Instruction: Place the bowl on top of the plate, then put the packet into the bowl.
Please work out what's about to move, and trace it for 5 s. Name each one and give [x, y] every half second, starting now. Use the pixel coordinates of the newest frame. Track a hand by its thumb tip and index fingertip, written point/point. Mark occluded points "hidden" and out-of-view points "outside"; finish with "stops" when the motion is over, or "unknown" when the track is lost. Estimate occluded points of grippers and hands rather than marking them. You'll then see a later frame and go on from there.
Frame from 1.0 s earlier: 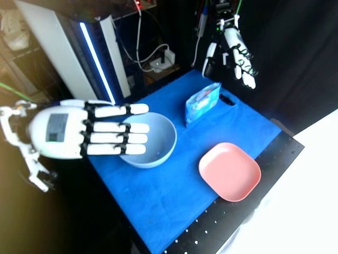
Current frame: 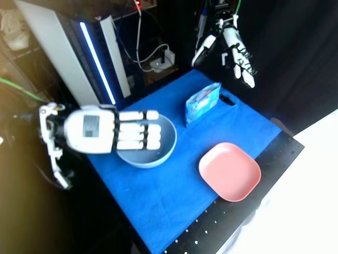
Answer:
light blue bowl: [147, 140] [149, 142] [156, 143] [149, 152] [156, 151] [178, 148] [211, 146] [226, 159] [236, 166] [246, 160] [250, 159]
pink plate: [230, 172] [230, 172] [230, 172] [230, 172] [230, 172] [230, 172] [230, 172] [230, 172] [231, 173] [235, 171] [240, 171]
left robot hand: [120, 116]/[158, 115] [126, 130]/[158, 134] [131, 135]/[154, 138] [134, 134]/[148, 137] [140, 128]/[154, 131] [160, 123]/[172, 127] [194, 123]/[205, 127] [214, 134]/[224, 137] [222, 142]/[231, 145] [223, 141]/[233, 143] [222, 138]/[249, 140]
right robot hand: [193, 66]/[253, 87] [193, 67]/[251, 90] [193, 68]/[248, 92] [193, 68]/[249, 92] [194, 68]/[248, 92] [193, 68]/[248, 92] [193, 69]/[247, 93] [193, 70]/[245, 95] stops

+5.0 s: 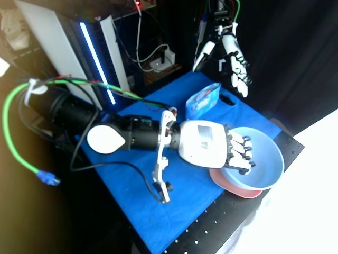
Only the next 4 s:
blue wipes packet: [202, 103] [202, 103] [202, 103] [204, 103] [207, 104] [222, 93] [245, 126] [257, 156] [259, 161]
left robot hand: [222, 138]/[249, 140] [206, 133]/[242, 142] [175, 106]/[221, 120] [146, 99]/[185, 112] [134, 101]/[165, 113] [131, 104]/[159, 117] [133, 111]/[160, 124] [134, 113]/[161, 128] [131, 115]/[157, 130]
right robot hand: [194, 71]/[245, 97] [193, 72]/[245, 96] [196, 75]/[249, 99] [199, 83]/[244, 102] [206, 91]/[220, 103] [222, 78]/[228, 88] [242, 113]/[252, 127] [232, 123]/[288, 148] [218, 95]/[296, 117]

